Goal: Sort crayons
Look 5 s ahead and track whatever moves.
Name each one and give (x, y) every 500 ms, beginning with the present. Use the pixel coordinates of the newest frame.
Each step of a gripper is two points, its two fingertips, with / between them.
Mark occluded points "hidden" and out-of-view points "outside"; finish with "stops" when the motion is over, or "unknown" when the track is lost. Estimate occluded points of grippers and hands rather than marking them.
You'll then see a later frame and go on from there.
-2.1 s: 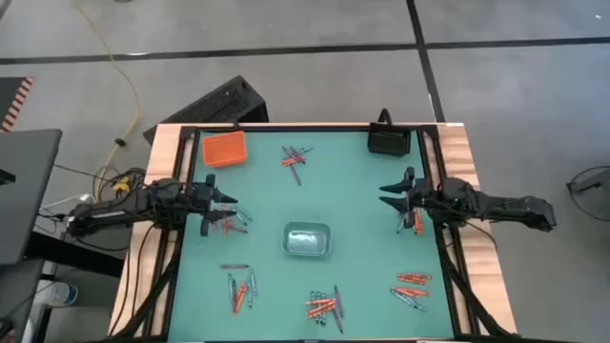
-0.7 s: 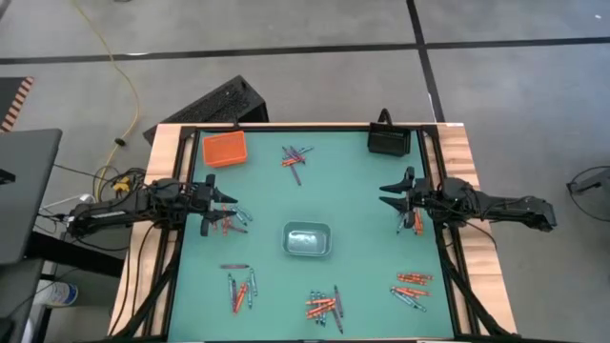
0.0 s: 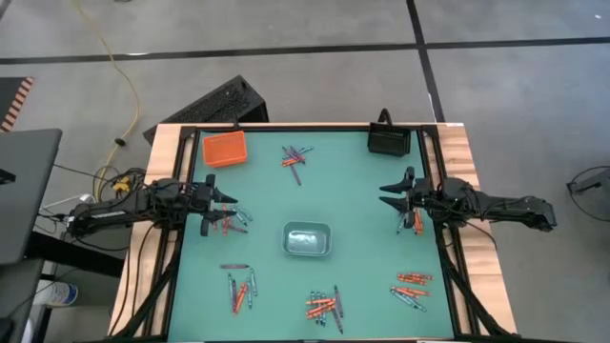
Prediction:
robot's right gripper: (379, 198)/(380, 188) (379, 198)/(380, 188) (379, 198)/(380, 188) (379, 198)/(380, 188) (386, 185)/(386, 176) (381, 186)/(381, 175) (378, 209)/(376, 199) (398, 230)/(394, 221) (408, 229)/(402, 221) (408, 229)/(404, 224) (406, 227)/(405, 227)

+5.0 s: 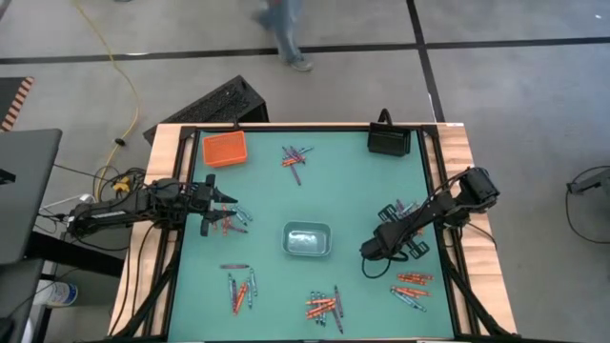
robot's right gripper: (406, 227)/(405, 227) (399, 230)/(399, 230) (334, 239)/(334, 238) (307, 236)/(307, 235) (307, 238)/(307, 236) (329, 222)/(329, 208) (378, 211)/(384, 203) (389, 211)/(396, 204) (386, 219)/(392, 213) (383, 217)/(384, 217) (365, 184)/(365, 184)

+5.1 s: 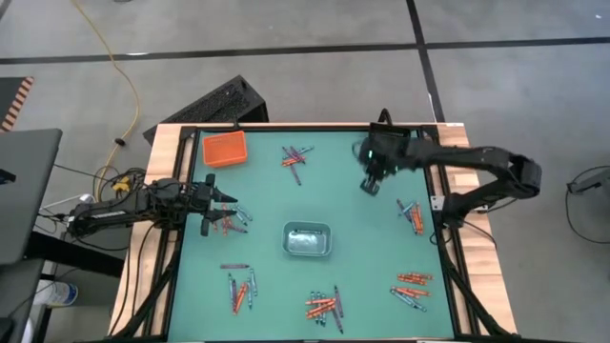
robot's right gripper: (366, 170)/(366, 170) (389, 133)/(389, 133) (386, 137)/(388, 133) (382, 143)/(388, 134) (384, 182)/(387, 172) (389, 218)/(393, 208) (377, 261)/(379, 250) (402, 282)/(405, 272) (431, 284)/(433, 275) (433, 281)/(435, 272) (432, 277)/(432, 277)

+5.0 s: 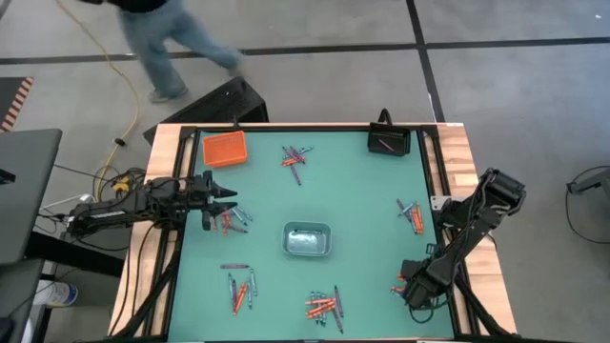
orange crayon: hidden hidden (376, 238) (341, 220) (341, 219) (340, 219) (322, 202) (277, 163) hidden hidden hidden
robot's left gripper: (237, 195)/(237, 204) (237, 191)/(237, 201) (250, 194)/(248, 206) (290, 200)/(288, 213) (329, 207)/(325, 220) (332, 217)/(332, 219) (325, 212)/(325, 212) (276, 160)/(277, 160) (252, 140)/(252, 141) (227, 133)/(228, 134) (226, 139)/(226, 140)
robot's right gripper: (432, 277)/(432, 277) (425, 266)/(425, 265) (376, 239)/(376, 239) (340, 221)/(340, 221) (329, 211)/(329, 211) (330, 216)/(330, 216) (337, 216)/(339, 209) (354, 222)/(358, 209) (358, 234)/(361, 222) (363, 246)/(366, 233) (361, 249)/(365, 237)

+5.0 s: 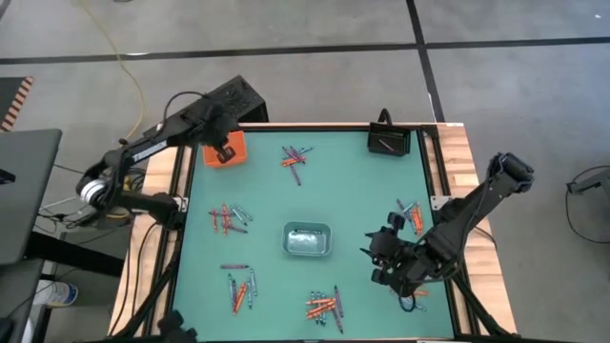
robot's left gripper: (226, 139)/(226, 140) (226, 148)/(227, 149) (225, 148)/(227, 152) (223, 148)/(227, 153) (224, 147)/(227, 152) (226, 138)/(230, 143) (250, 167)/(252, 173) (272, 194)/(271, 202) (280, 196)/(279, 205) (286, 200)/(285, 209) (276, 209)/(274, 218)
robot's right gripper: (361, 249)/(365, 237) (360, 253)/(363, 241) (357, 247)/(361, 235) (357, 247)/(361, 235) (358, 247)/(362, 235) (359, 246)/(363, 234) (369, 252)/(373, 241) (367, 249)/(372, 238) (367, 256)/(371, 244) (364, 250)/(369, 239) (360, 233)/(365, 222)

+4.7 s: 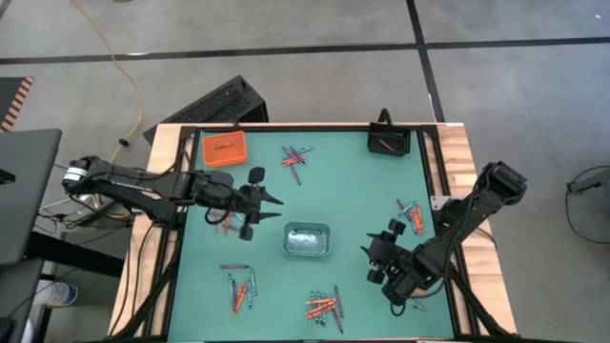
blue crayon: (407, 209) hidden hidden hidden hidden hidden hidden hidden hidden (360, 193) (336, 212)
robot's left gripper: (283, 205)/(282, 214) (278, 212)/(276, 220) (282, 222)/(280, 230) (289, 225)/(286, 232) (292, 224)/(290, 232) (292, 226)/(290, 233) (292, 226)/(289, 233) (292, 226)/(289, 234) (292, 226)/(289, 233) (289, 223)/(287, 231) (302, 243)/(299, 251)
robot's right gripper: (362, 245)/(366, 234) (371, 219)/(377, 209) (393, 214)/(397, 204) (411, 217)/(411, 208) (408, 217)/(408, 210) (402, 215)/(402, 207) (404, 217)/(403, 211) (402, 211)/(402, 210) (392, 201)/(392, 201) (368, 182)/(368, 182) (331, 215)/(331, 215)

